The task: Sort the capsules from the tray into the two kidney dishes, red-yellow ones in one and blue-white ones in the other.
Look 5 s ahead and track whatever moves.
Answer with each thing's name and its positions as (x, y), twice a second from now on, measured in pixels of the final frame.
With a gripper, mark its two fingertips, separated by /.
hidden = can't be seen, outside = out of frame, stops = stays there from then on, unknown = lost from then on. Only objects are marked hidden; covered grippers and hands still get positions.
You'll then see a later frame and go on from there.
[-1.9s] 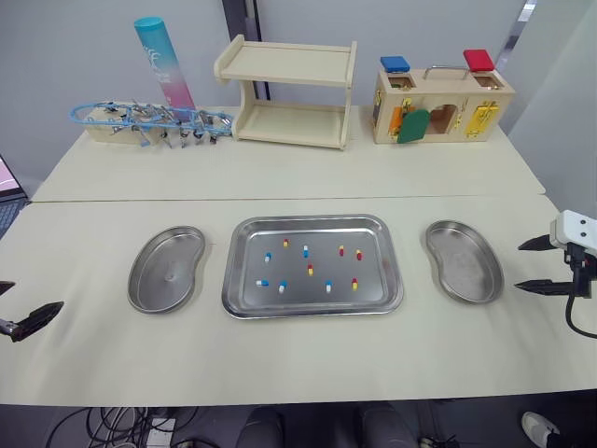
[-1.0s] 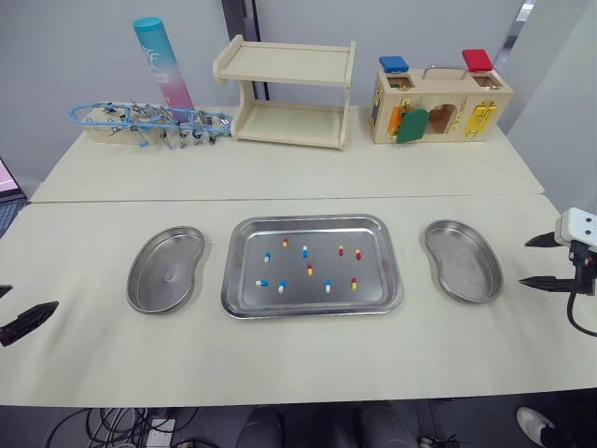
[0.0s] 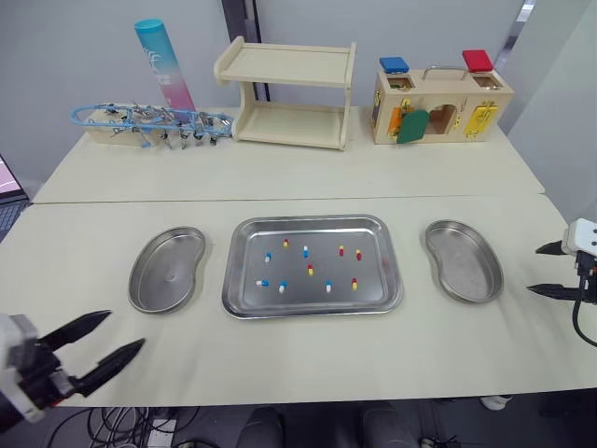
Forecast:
blue-white capsule: (262, 283) (262, 283) (267, 281) (269, 280) (266, 281) (265, 282) (264, 282) hidden hidden (460, 269) (451, 261)
left gripper: (112, 312)/(145, 339) (178, 316)/(208, 353) (201, 316)/(233, 355) (200, 312)/(233, 348) (200, 310)/(234, 346) (200, 313)/(233, 350) (210, 311)/(241, 351) (241, 311)/(265, 363) (265, 318)/(282, 379) (261, 311)/(280, 368) (259, 296)/(281, 349)
right gripper: (535, 252)/(526, 287) (531, 238)/(522, 276) (426, 234)/(424, 277) (316, 248)/(314, 283) (272, 265)/(268, 286) (265, 273)/(263, 286) (279, 271)/(278, 278) (359, 258)/(358, 262) (465, 262)/(465, 266) (486, 250)/(466, 269) (504, 239)/(479, 267)

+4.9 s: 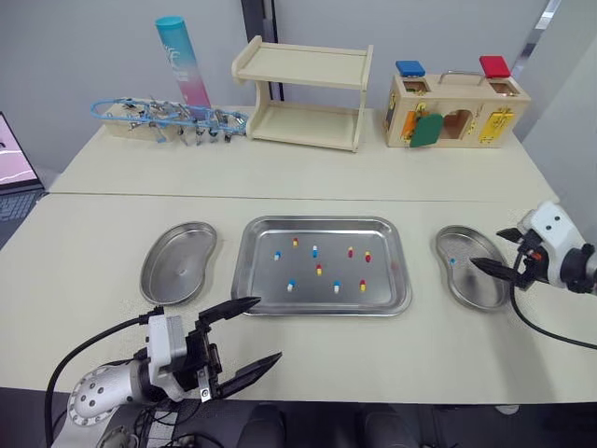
left gripper: (261, 299)/(283, 353) (249, 284)/(275, 331) (146, 290)/(186, 317) (66, 300)/(116, 314) (62, 308)/(108, 324) (141, 305)/(175, 334) (208, 306)/(235, 342) (205, 307)/(236, 340) (206, 302)/(238, 332) (208, 302)/(240, 330) (213, 301)/(245, 329)
right gripper: (495, 233)/(469, 259) (536, 261)/(518, 298) (548, 265)/(529, 301) (557, 272)/(537, 306) (559, 273)/(540, 306) (523, 253)/(508, 291) (423, 241)/(417, 286) (324, 259)/(320, 288) (287, 256)/(279, 272) (274, 252)/(266, 264) (269, 253)/(265, 262)

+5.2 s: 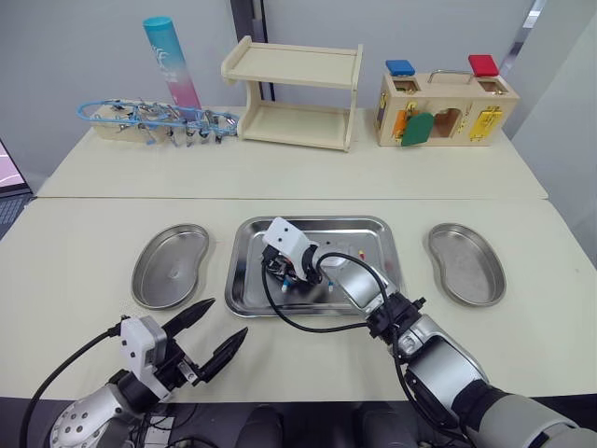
blue-white capsule: hidden hidden (280, 242) hidden hidden hidden (473, 289) stops
left gripper: (215, 299)/(248, 328) (221, 294)/(253, 325) (238, 289)/(269, 327) (283, 294)/(301, 349) (301, 296)/(317, 358) (304, 293)/(320, 354) (240, 282)/(265, 326) (103, 286)/(148, 306) (45, 318)/(93, 333) (118, 311)/(156, 340) (180, 312)/(211, 351)
right gripper: (268, 254)/(264, 261) (268, 251)/(266, 257) (304, 240)/(299, 247) (428, 247)/(424, 255) (490, 267)/(484, 274) (500, 255)/(484, 271) (510, 249)/(486, 280) (525, 265)/(509, 303) (534, 277)/(524, 318) (481, 266)/(479, 312) (401, 264)/(402, 305)

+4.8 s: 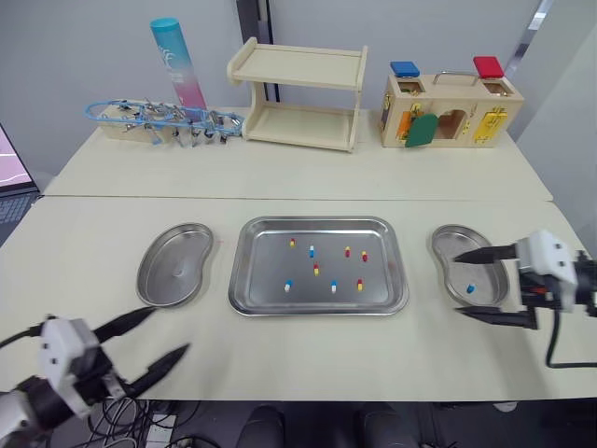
blue-white capsule: (287, 286) (287, 286) (288, 286) (286, 286) (286, 283) (321, 290) (337, 289) stops
left gripper: (157, 308)/(189, 343) (208, 318)/(235, 360) (224, 321)/(250, 366) (225, 322)/(252, 367) (226, 324)/(252, 369) (226, 320)/(252, 365) (227, 318)/(253, 363) (202, 308)/(233, 345) (114, 293)/(155, 315) (48, 314)/(95, 329) (30, 321)/(80, 332)
right gripper: (452, 260)/(454, 309) (342, 268)/(343, 300) (291, 269)/(291, 294) (281, 272)/(282, 293) (283, 275)/(283, 287) (282, 273)/(282, 278) (286, 270)/(286, 273) (320, 252)/(318, 275) (427, 256)/(422, 300) (501, 273)/(490, 314) (531, 278)/(517, 317)

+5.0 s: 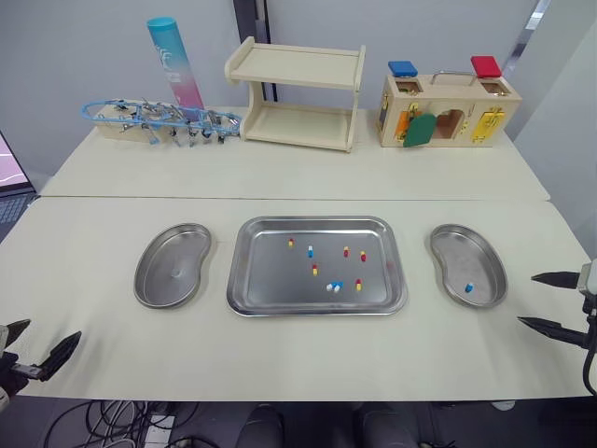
red-yellow capsule: (291, 243) (297, 242) (296, 242) (294, 242) (294, 241) (294, 239) (271, 236) (184, 233) (179, 252) (196, 263) (197, 264)
left gripper: (31, 320)/(81, 331) (122, 277)/(159, 302) (185, 261)/(213, 279) (248, 245)/(267, 256) (287, 236)/(299, 241) (290, 236)/(297, 241) (267, 234)/(274, 238) (179, 231)/(187, 235) (157, 244)/(179, 252) (128, 253)/(170, 269) (76, 289)/(122, 303)
right gripper: (531, 278)/(517, 317) (448, 268)/(438, 315) (426, 269)/(414, 315) (404, 270)/(389, 315) (391, 270)/(374, 313) (392, 269)/(374, 310) (386, 268)/(370, 311) (359, 271)/(350, 322) (337, 273)/(331, 327) (342, 278)/(335, 331) (401, 281)/(389, 329)

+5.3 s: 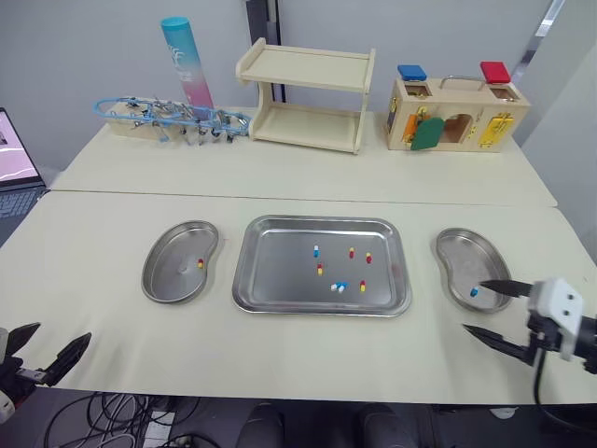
left gripper: (40, 323)/(91, 333) (43, 333)/(93, 343) (111, 310)/(155, 327) (195, 278)/(231, 305) (232, 272)/(259, 297) (268, 266)/(287, 290) (305, 260)/(315, 282) (315, 259)/(324, 280) (323, 257)/(330, 278) (328, 259)/(334, 280) (331, 268)/(333, 277)
right gripper: (479, 284)/(462, 325) (527, 289)/(507, 325) (488, 294)/(474, 336) (428, 299)/(421, 349) (416, 301)/(406, 350) (403, 304)/(391, 350) (391, 306)/(376, 351) (390, 309)/(374, 353) stops

